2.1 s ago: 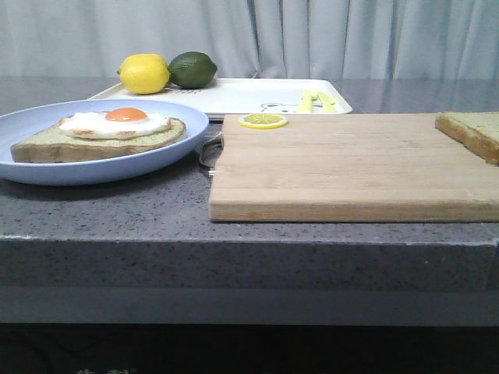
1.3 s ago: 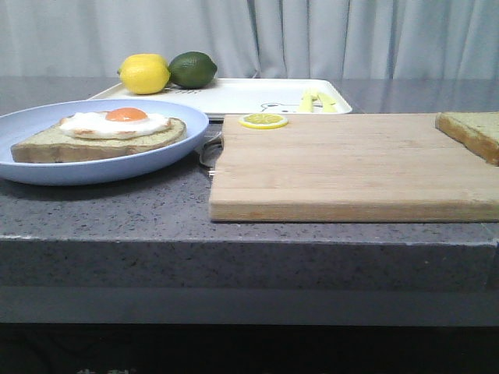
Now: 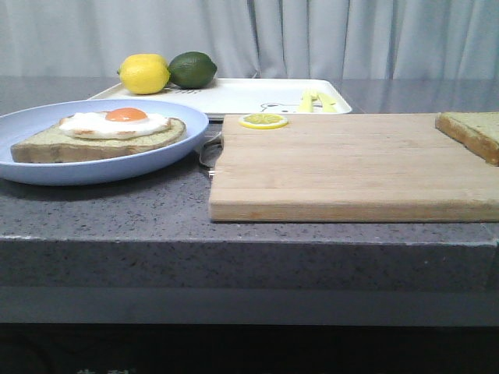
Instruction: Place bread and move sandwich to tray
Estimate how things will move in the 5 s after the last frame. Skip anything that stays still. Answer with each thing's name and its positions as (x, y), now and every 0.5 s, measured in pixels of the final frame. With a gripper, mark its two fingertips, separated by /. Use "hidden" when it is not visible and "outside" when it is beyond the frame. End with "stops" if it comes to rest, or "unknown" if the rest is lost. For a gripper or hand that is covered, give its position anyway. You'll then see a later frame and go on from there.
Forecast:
plain bread slice: (485, 136) (485, 136) (485, 136) (485, 136) (485, 136) (485, 136) (485, 136) (485, 135) (485, 134) (476, 67) (301, 29)

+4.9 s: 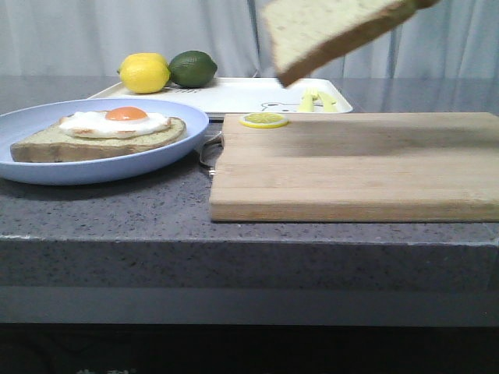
plain bread slice: (340, 27) (115, 37) (96, 111) (91, 110) stops
right gripper: outside (172, 2)/(187, 15) (140, 87)/(160, 103) (131, 81)/(161, 112) (125, 76)/(161, 120) outside outside outside outside outside outside

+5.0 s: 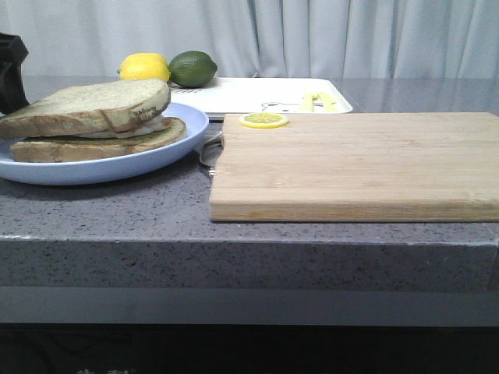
plain bread slice: (87, 109) (95, 109) (94, 107) (96, 91) (129, 14) (174, 37) (208, 58) (210, 68) stops
blue plate: (92, 143) (98, 143) (97, 142) (97, 129) (127, 39) (173, 59) (208, 79) (210, 91) stops
bread slice with fried egg: (100, 138) (107, 137) (105, 137) (102, 124) (137, 40) (181, 62) (215, 81) (216, 88) stops
left gripper: (28, 117)/(9, 134) (37, 121)/(22, 136) (25, 121)/(14, 136) (17, 84)/(8, 100) (46, 14)/(32, 23) (107, 42)/(95, 49) (155, 62)/(142, 69) (160, 59)/(142, 69) outside outside outside

